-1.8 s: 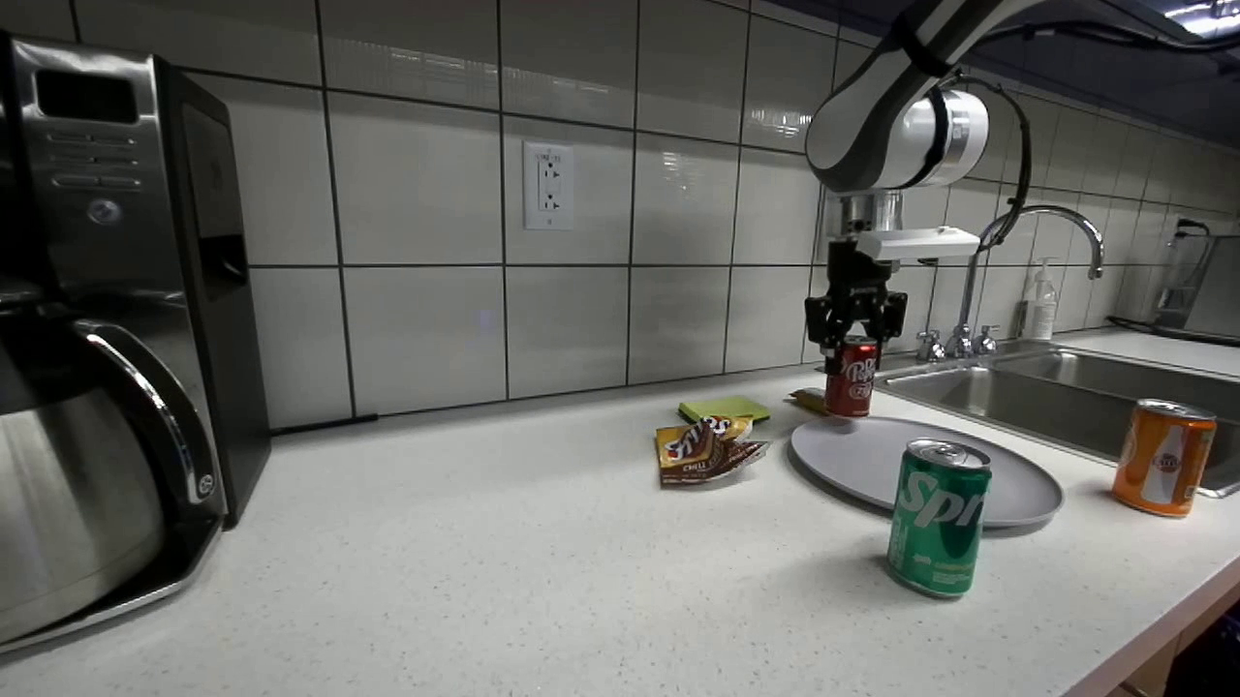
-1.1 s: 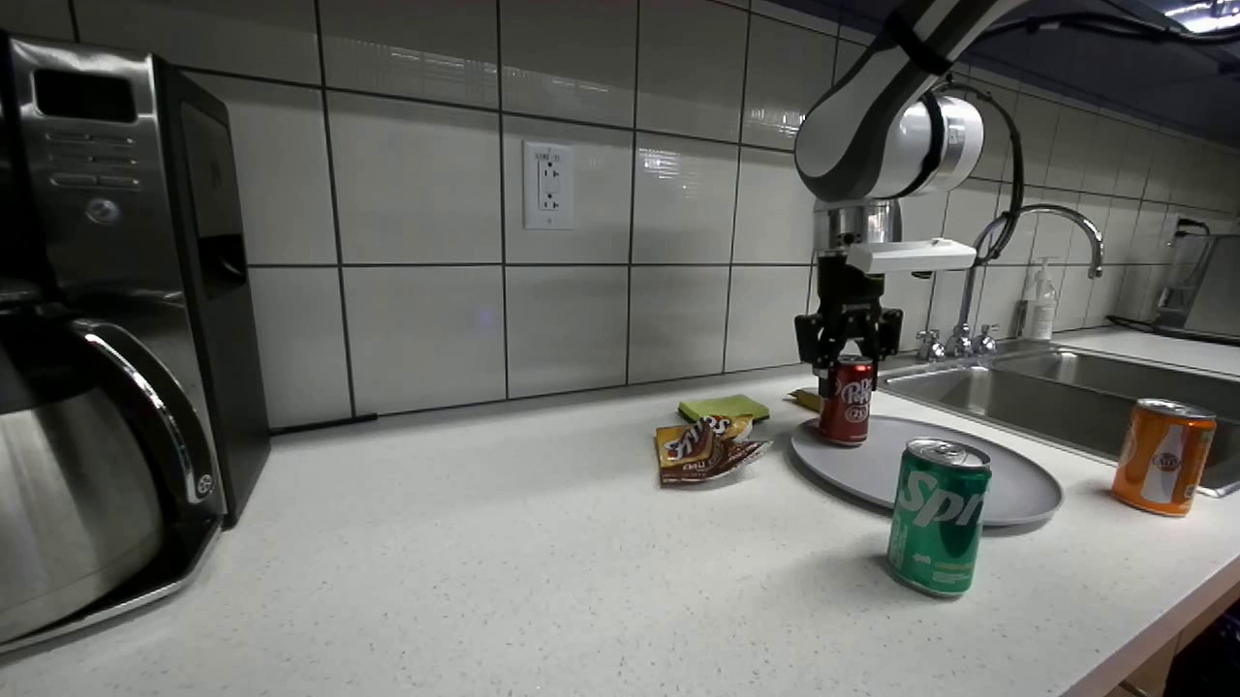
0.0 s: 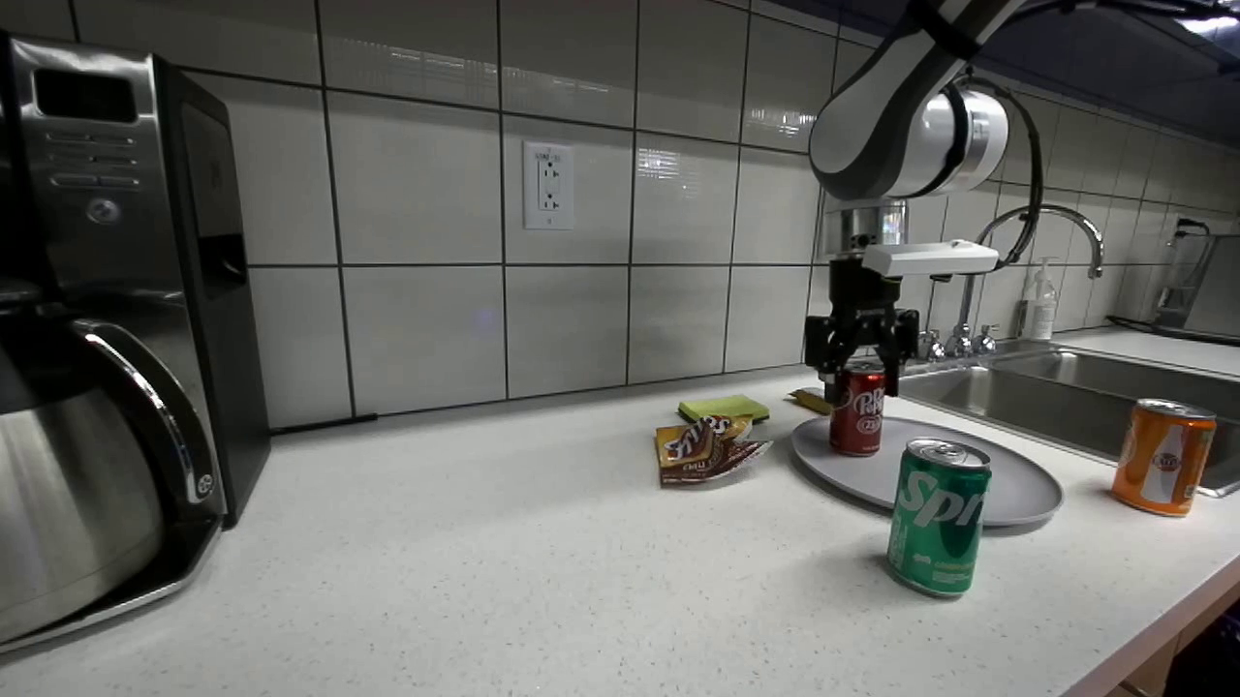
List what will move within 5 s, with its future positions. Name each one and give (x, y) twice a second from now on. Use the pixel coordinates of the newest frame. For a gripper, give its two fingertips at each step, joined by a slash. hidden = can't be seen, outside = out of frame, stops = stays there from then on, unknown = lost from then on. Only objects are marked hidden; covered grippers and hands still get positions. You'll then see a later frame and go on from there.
gripper: (886, 397)/(838, 405) (895, 384)/(840, 393) (923, 373)/(865, 381) (969, 378)/(905, 385) (1021, 381)/(948, 385) (1066, 384)/(983, 384) (1121, 401)/(1024, 397) (1159, 417)/(1050, 409) (1187, 421)/(1067, 410) (1233, 435)/(1103, 419) outside/(1136, 436)

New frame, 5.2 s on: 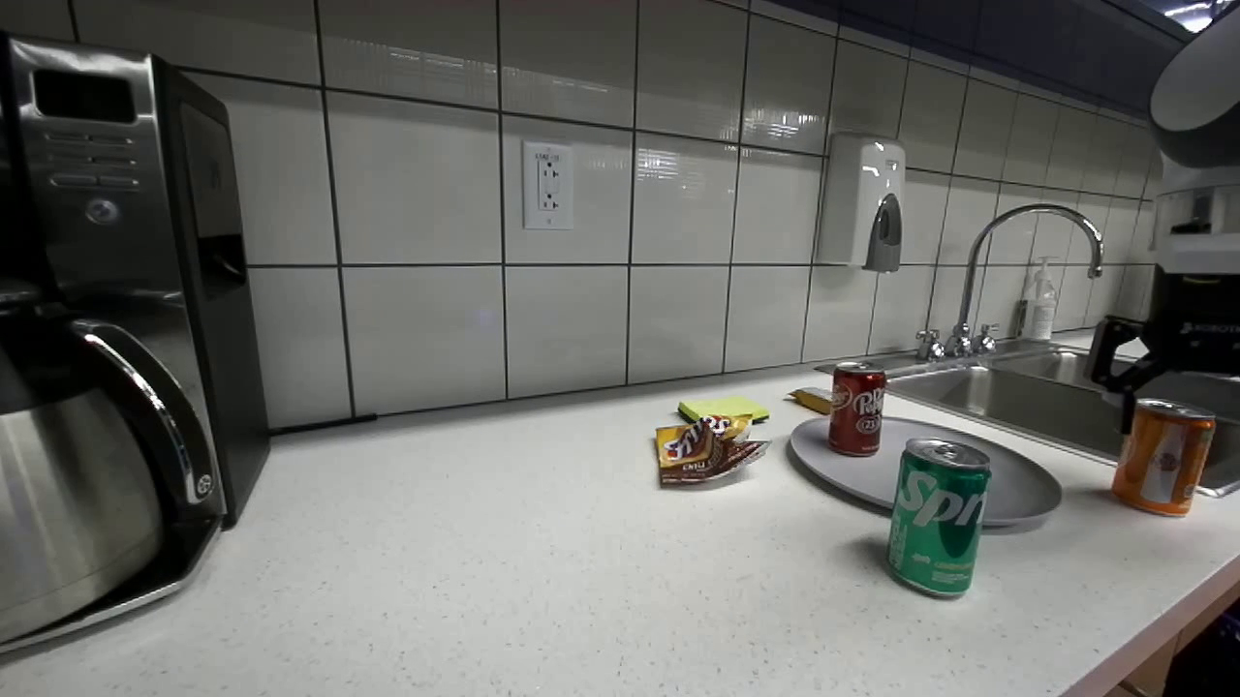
orange soda can: (1162, 457) (1162, 457) (1164, 457) (1167, 457) (1166, 453) (1145, 424) (1092, 410) (1031, 401) (980, 396) (952, 409) (947, 415)
gripper: outside/(1132, 436) outside/(1117, 433) outside/(1118, 438) (1225, 457)/(1141, 449) (1221, 451)/(1141, 445) (1201, 421)/(1124, 417) (1136, 396)/(1068, 394) (1068, 385)/(1009, 385) (1017, 391)/(964, 392) (988, 402)/(937, 403) (985, 409)/(930, 410)

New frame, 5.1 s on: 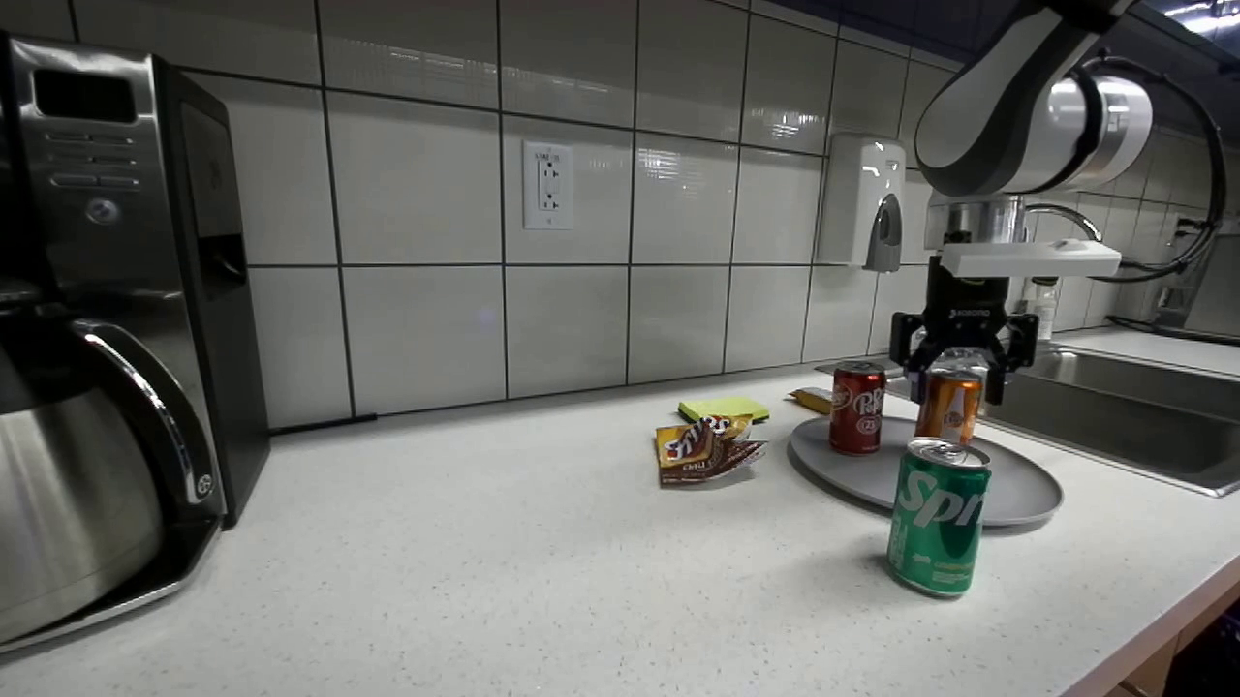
gripper: (990, 404)/(923, 405) (985, 378)/(910, 378) (964, 368)/(890, 369) (935, 373)/(864, 377) (917, 384)/(851, 397) (899, 402)/(837, 420) (891, 423)/(833, 447) (896, 451)/(841, 481) (910, 469)/(857, 503) (927, 470)/(875, 506) (947, 474)/(896, 511)

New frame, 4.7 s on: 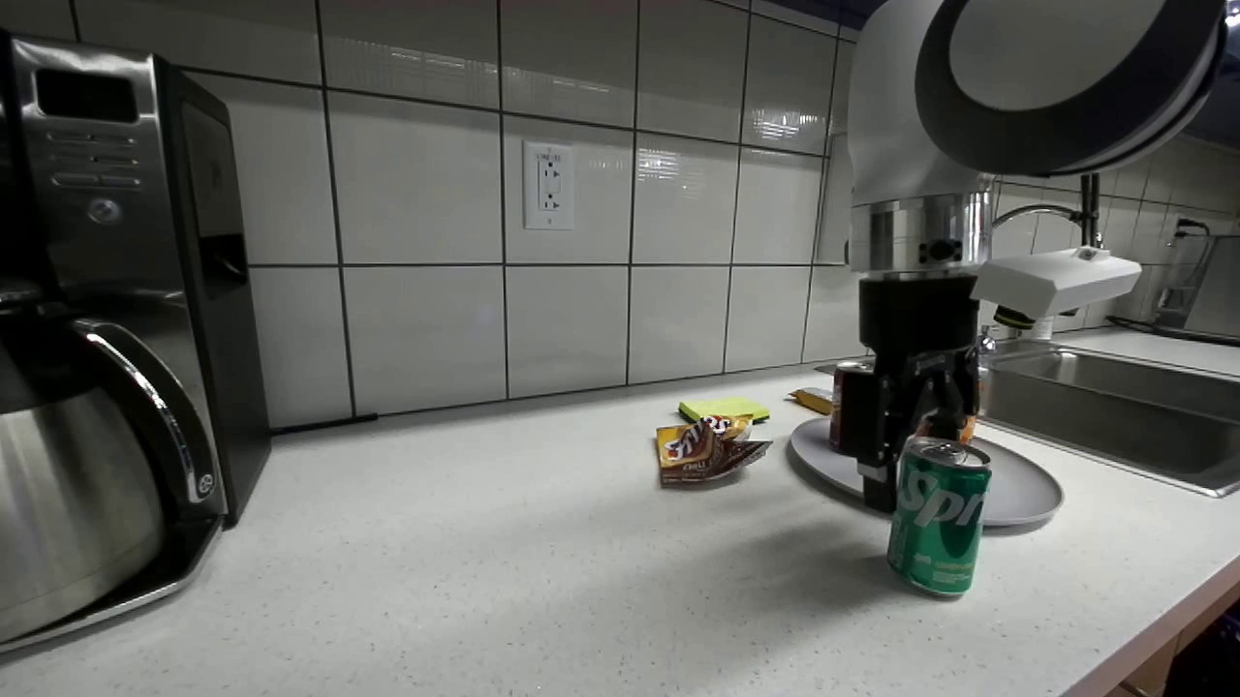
green Sprite can: (938, 517) (938, 517) (937, 516) (931, 504) (924, 461) (923, 434) (929, 427) (933, 421) (926, 430) (923, 437) (922, 443)
gripper: (936, 471)/(885, 508) (957, 477)/(906, 515) (956, 492)/(923, 518) (952, 481)/(919, 506) (941, 443)/(906, 464) (947, 403)/(914, 417) (957, 396)/(926, 409) (951, 406)/(922, 419) (943, 416)/(913, 428) (939, 419)/(909, 432) (937, 397)/(893, 414)

